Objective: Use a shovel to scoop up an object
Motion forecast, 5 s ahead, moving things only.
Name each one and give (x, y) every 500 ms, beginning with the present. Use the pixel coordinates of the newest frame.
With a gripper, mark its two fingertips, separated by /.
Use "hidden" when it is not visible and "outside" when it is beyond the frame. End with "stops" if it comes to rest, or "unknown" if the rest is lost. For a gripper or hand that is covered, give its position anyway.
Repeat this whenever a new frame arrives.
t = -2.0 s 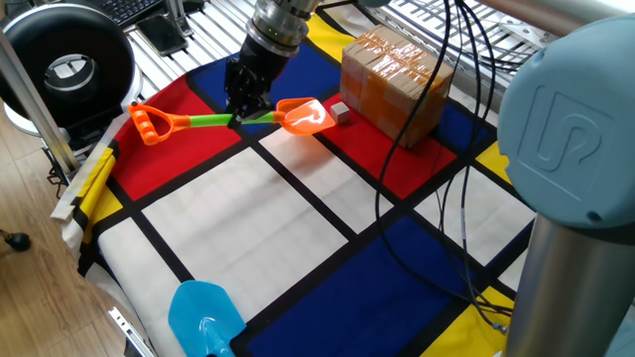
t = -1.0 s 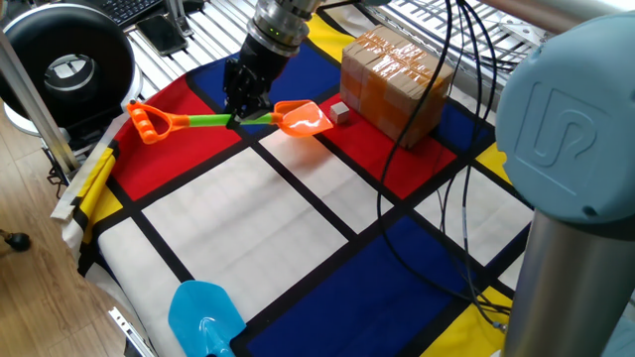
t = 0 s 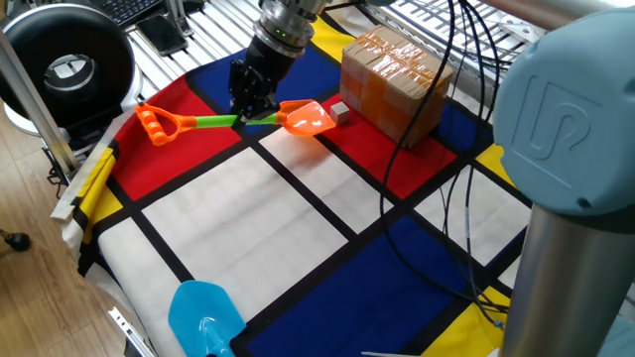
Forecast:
orange toy shovel with green shaft: (240, 120) (242, 120) (252, 120) stops

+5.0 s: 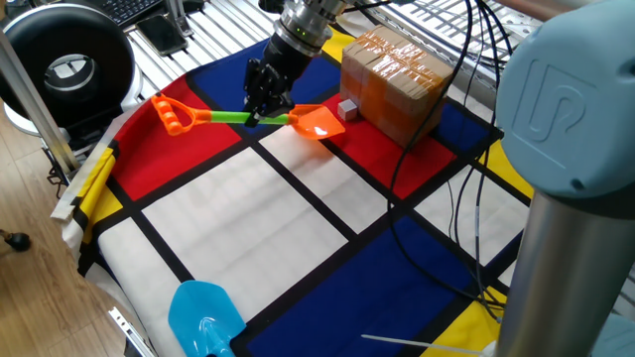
orange toy shovel with green shaft: (253, 118) (264, 118) (271, 119) (273, 119) (273, 119) (274, 118) (275, 117) (276, 117) stops
small wooden cube: (347, 110) (348, 109) (351, 105) (352, 103) (352, 103) (354, 101) (355, 100) (356, 99) stops
gripper: (248, 126)/(244, 120) (249, 127)/(245, 120) (253, 126)/(249, 120) (259, 126)/(254, 120) (264, 126)/(260, 120) (270, 127)/(265, 121) stops

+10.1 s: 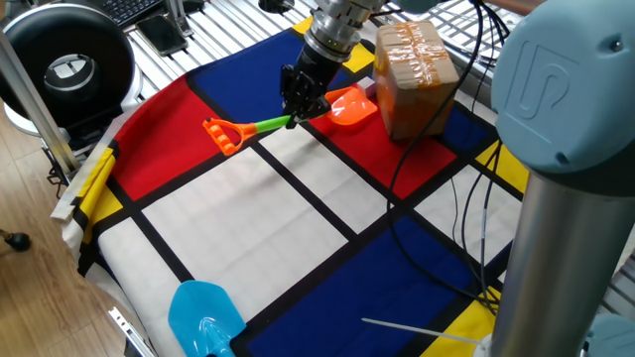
orange toy shovel with green shaft: (294, 120) (294, 120) (295, 120) (294, 119) (293, 113) (292, 113) (288, 111) (288, 111) (288, 111) (292, 111) (311, 109)
small wooden cube: (366, 87) (366, 87) (367, 86) (367, 86) (368, 84) (368, 84) (367, 84) (367, 84) (367, 84) (369, 83) (377, 77)
taped cardboard box: (415, 79) (415, 79) (416, 79) (416, 79) (417, 79) (417, 79) (417, 79) (417, 79) (417, 79) (420, 79) (434, 79)
gripper: (289, 127)/(284, 121) (287, 123)/(282, 117) (287, 123)/(283, 116) (284, 122)/(280, 115) (281, 121)/(277, 114) (279, 117)/(275, 111) (279, 116)/(276, 109) (293, 116)/(290, 110) (301, 117)/(298, 111) stops

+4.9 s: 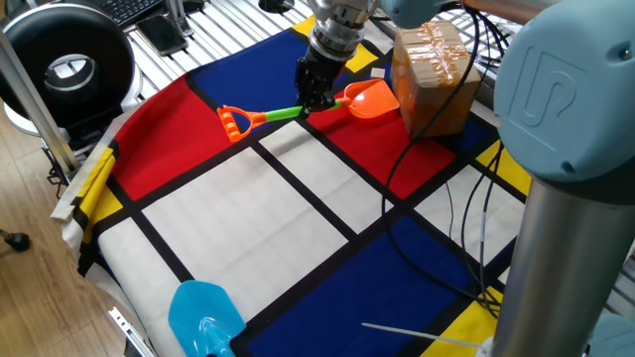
orange toy shovel with green shaft: (311, 109) (311, 109) (313, 110) (313, 110) (313, 110) (314, 111) (317, 108) (317, 102) (311, 99) (312, 89) (315, 77)
gripper: (302, 118)/(299, 111) (304, 118)/(301, 112) (304, 119)/(301, 113) (304, 120)/(301, 114) (304, 119)/(301, 113) (306, 120)/(303, 114) (307, 119)/(304, 113) (311, 113)/(308, 107) (306, 111)/(303, 104) (301, 107)/(298, 100) (304, 92)/(300, 85)

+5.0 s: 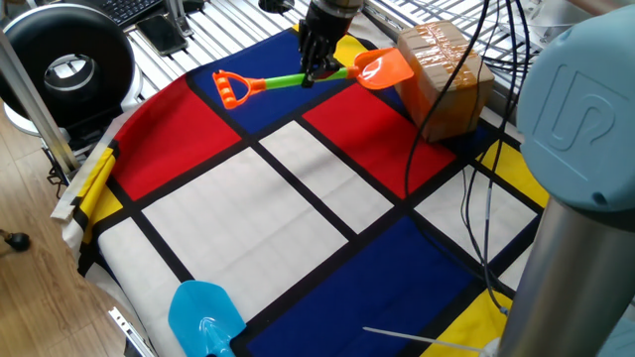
orange toy shovel with green shaft: (315, 77) (316, 75) (316, 75) (316, 75) (315, 70) (316, 70) (319, 72) (320, 72) (320, 72) (326, 70) (327, 70)
gripper: (304, 88)/(301, 81) (306, 85)/(303, 78) (301, 83)/(298, 76) (300, 81)/(298, 74) (302, 80)/(300, 73) (303, 80)/(301, 74) (306, 82)/(304, 75) (312, 81)/(309, 75) stops

